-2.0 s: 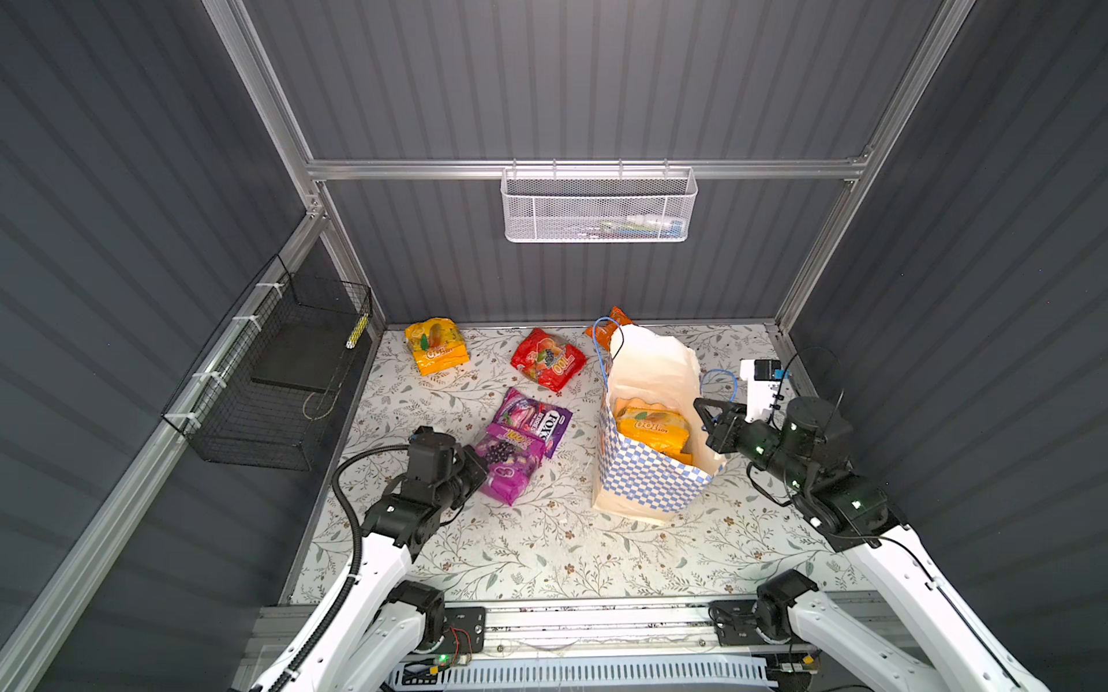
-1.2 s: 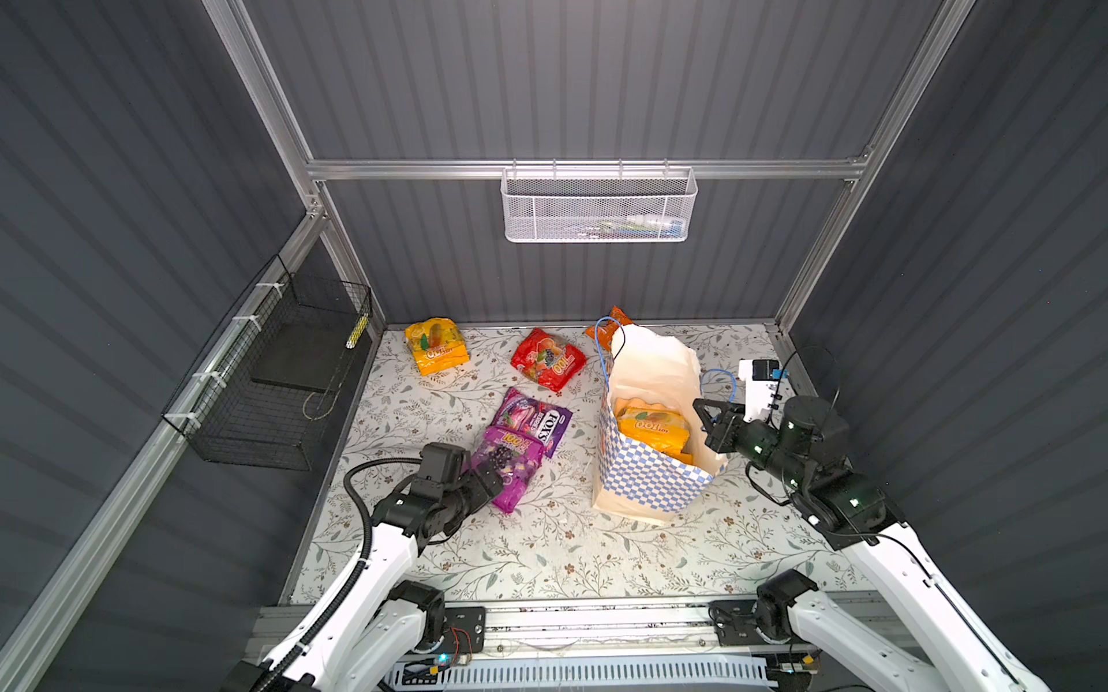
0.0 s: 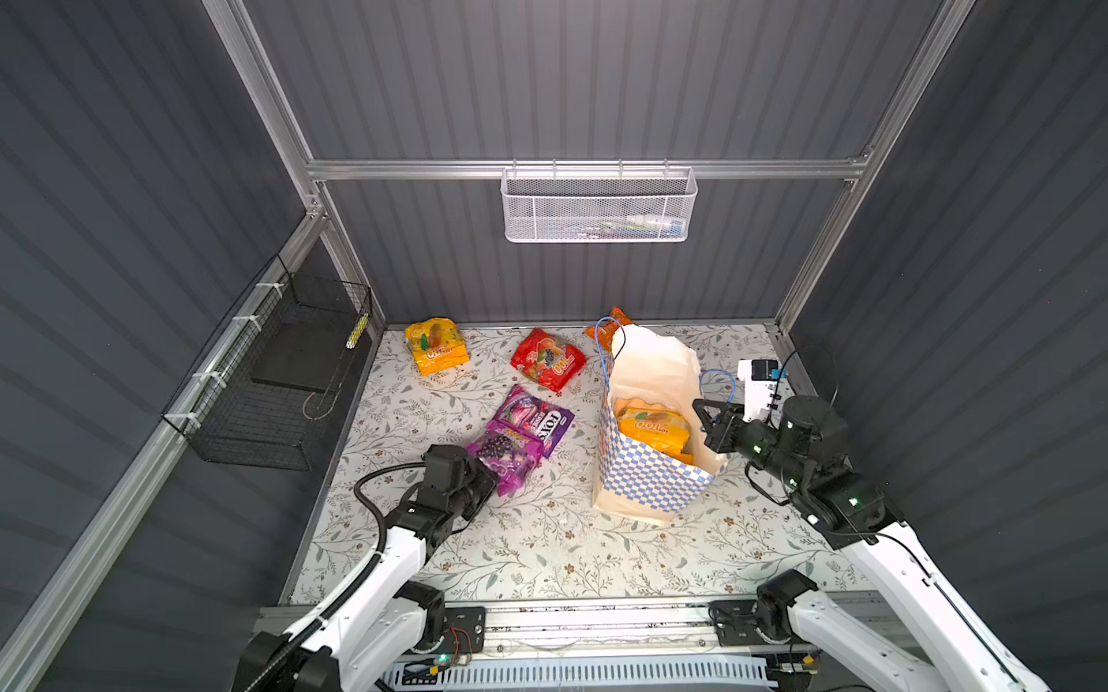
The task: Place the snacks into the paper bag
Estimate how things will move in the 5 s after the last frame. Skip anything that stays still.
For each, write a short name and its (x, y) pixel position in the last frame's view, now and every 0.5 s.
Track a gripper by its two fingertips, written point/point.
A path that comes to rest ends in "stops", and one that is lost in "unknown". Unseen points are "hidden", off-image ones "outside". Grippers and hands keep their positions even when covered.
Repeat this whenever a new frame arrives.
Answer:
magenta grape snack pouch: (504, 458) (483, 400) (549, 341) (664, 338) (684, 379) (679, 426) (678, 445) (677, 455) stops
robot's left gripper: (496, 474)/(496, 474) (484, 409)/(485, 409) (537, 353)/(537, 353) (653, 330)/(653, 330) (661, 387)/(662, 387) (674, 422)/(674, 422) (687, 431)/(687, 431) (664, 442)/(673, 446) (638, 396)/(661, 405) (545, 358)/(600, 369) (466, 387)/(515, 377)
robot's right gripper: (694, 402)/(695, 402) (696, 404)/(696, 404) (706, 395)/(706, 395) (711, 394)/(711, 394) (726, 399)/(726, 399) stops

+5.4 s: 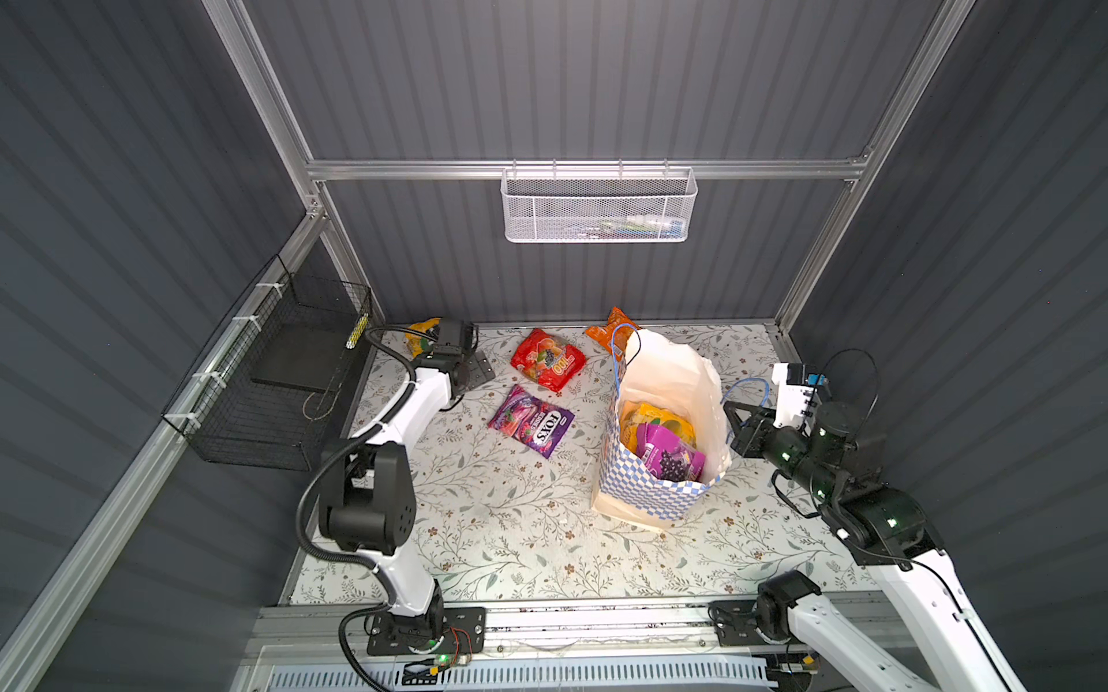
yellow snack pouch: (436, 346) (439, 345) (441, 341) (441, 338) (454, 347) (474, 364) (496, 367) (561, 337) (659, 332) (699, 374) (688, 395)
robot's left gripper: (443, 389)/(481, 370) (417, 373)/(450, 354) (419, 370)/(448, 353) (438, 356)/(439, 355) (464, 353)/(464, 353) (490, 354)/(490, 354) (499, 353)/(500, 353) (539, 317)/(539, 317) (686, 320)/(686, 320) (706, 360)/(706, 360) (690, 380)/(690, 380)

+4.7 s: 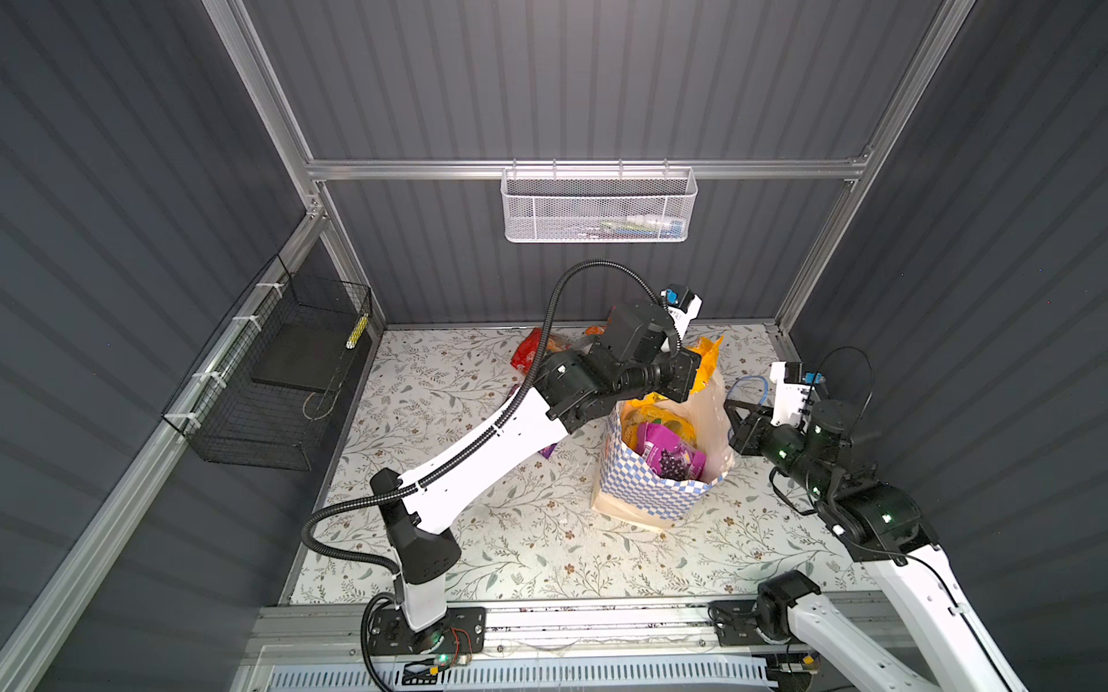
yellow snack pouch: (691, 377) (686, 406) (681, 419) (672, 425) (662, 422) (657, 419) stops
robot's left gripper: (697, 359)/(697, 359) (687, 394)/(687, 394) (679, 406)/(679, 406) (669, 390)/(709, 415) (675, 350)/(723, 376) (609, 353)/(661, 376) (494, 393)/(535, 381) (479, 417)/(511, 401) (486, 419)/(517, 408) (504, 423)/(519, 416) (519, 424)/(519, 423)

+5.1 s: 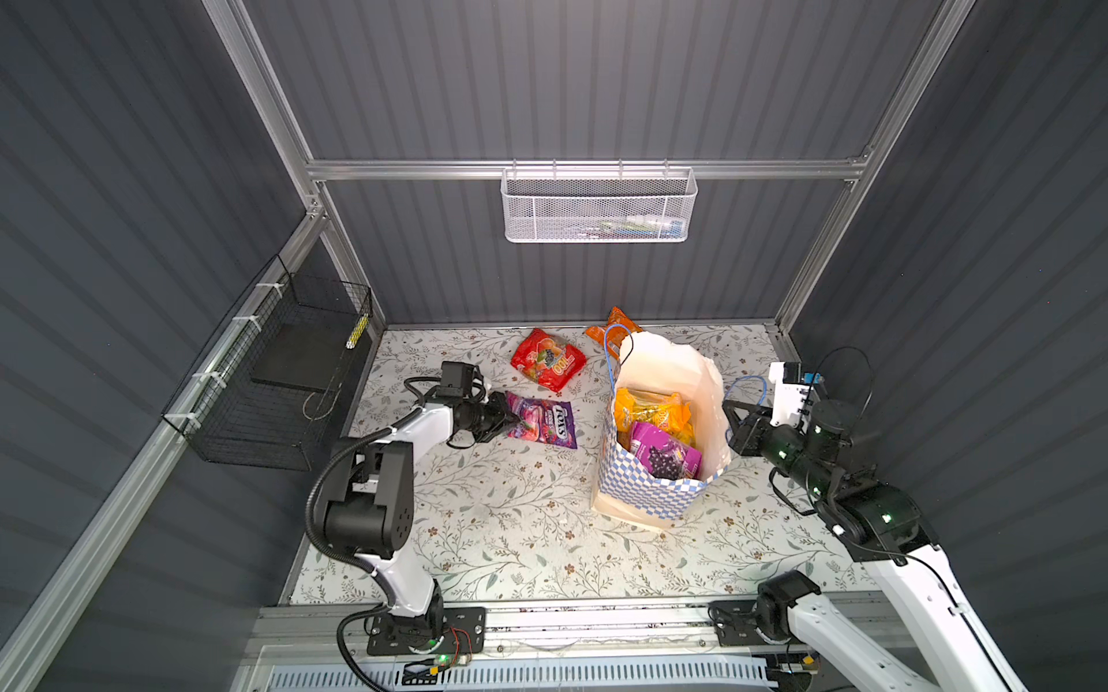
purple Fox's candy bag: (540, 420) (516, 401) (522, 330) (633, 351) (689, 383) (682, 438) (680, 452) (677, 450) (677, 450) (672, 453) (660, 449)
robot's left gripper: (520, 419)/(520, 419) (512, 392)/(512, 392) (514, 323)/(514, 323) (607, 297)/(607, 297) (695, 364)/(695, 364) (694, 413)/(694, 413) (694, 438)/(694, 438) (627, 410)/(650, 422) (649, 386)/(665, 394) (664, 420)/(675, 426) (643, 416)/(662, 425)

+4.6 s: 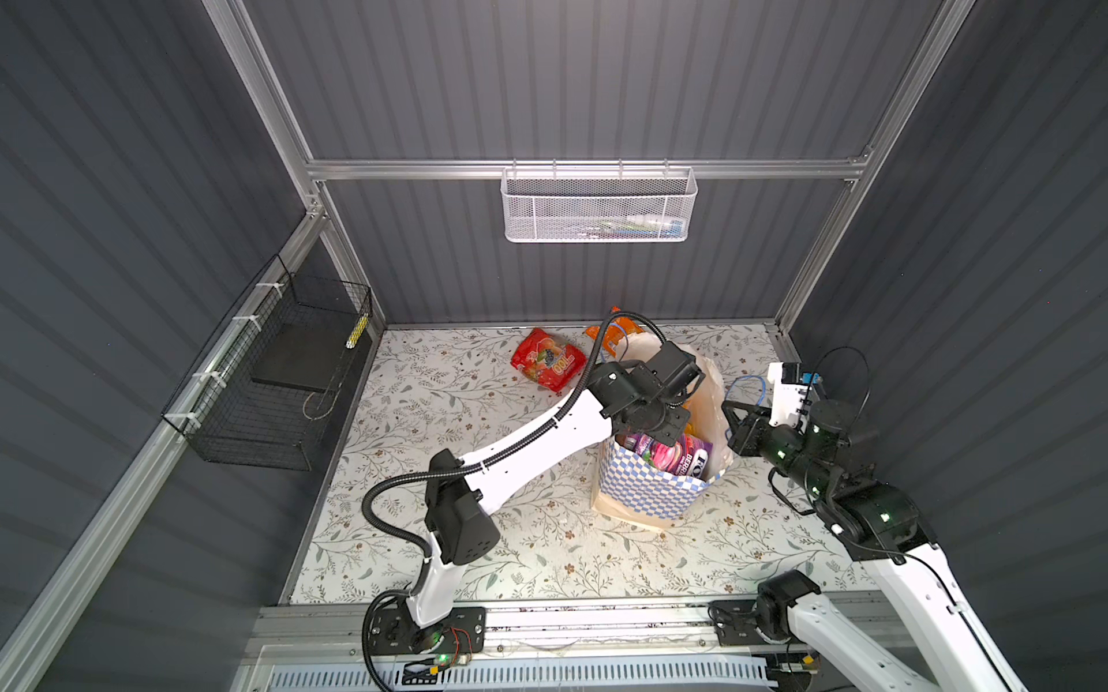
red snack pouch: (547, 360) (547, 360) hidden (547, 360) (547, 360) (550, 360) (552, 358) (550, 361) (541, 373) (523, 374) (515, 363)
robot's left gripper: (662, 419)/(674, 426) (644, 412)/(667, 423) (619, 352)/(667, 374) (496, 355)/(543, 346) (507, 391)/(539, 371) (534, 391)/(560, 369) (545, 387)/(563, 369) (550, 378)/(554, 374) (543, 384)/(543, 383) (521, 381)/(521, 381) (506, 368)/(506, 368)

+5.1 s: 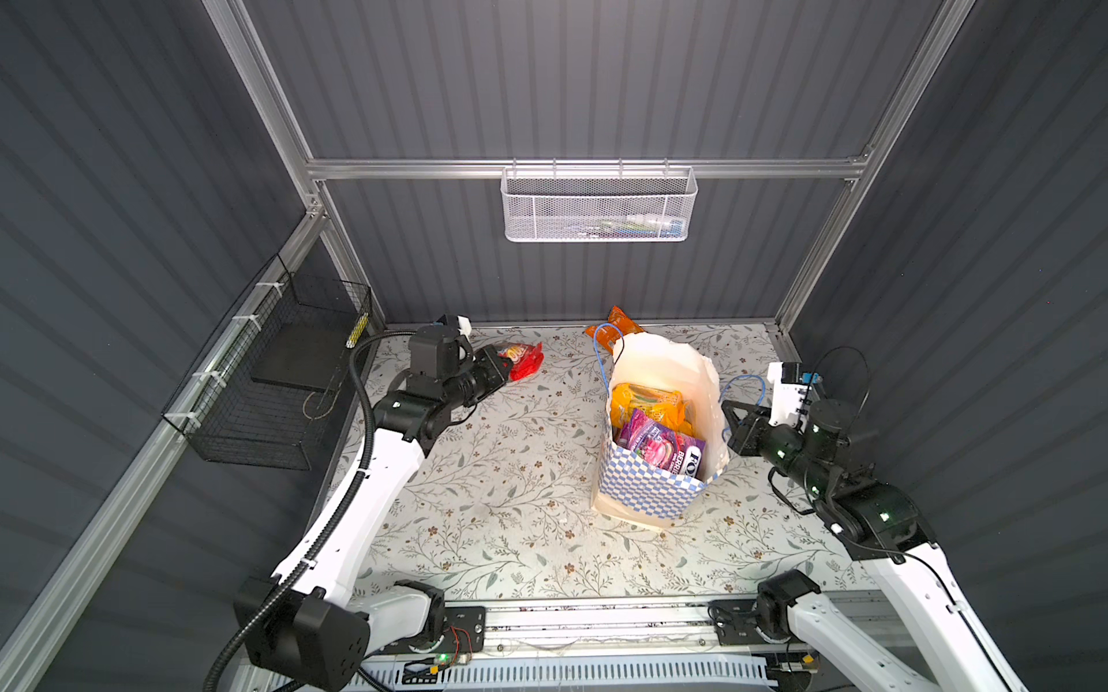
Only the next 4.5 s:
red snack pouch: (516, 360) (554, 306) (660, 324) (689, 368) (710, 347) (712, 352) (695, 372) (666, 381) (654, 390) (663, 398)
robot's left gripper: (511, 363)/(511, 362) (544, 307)/(544, 307) (652, 318)/(652, 318) (691, 362)/(691, 362) (698, 335)/(698, 335) (716, 345)/(716, 345) (702, 374)/(702, 374) (693, 385)/(693, 385) (674, 387)/(700, 395) (691, 353)/(709, 358)

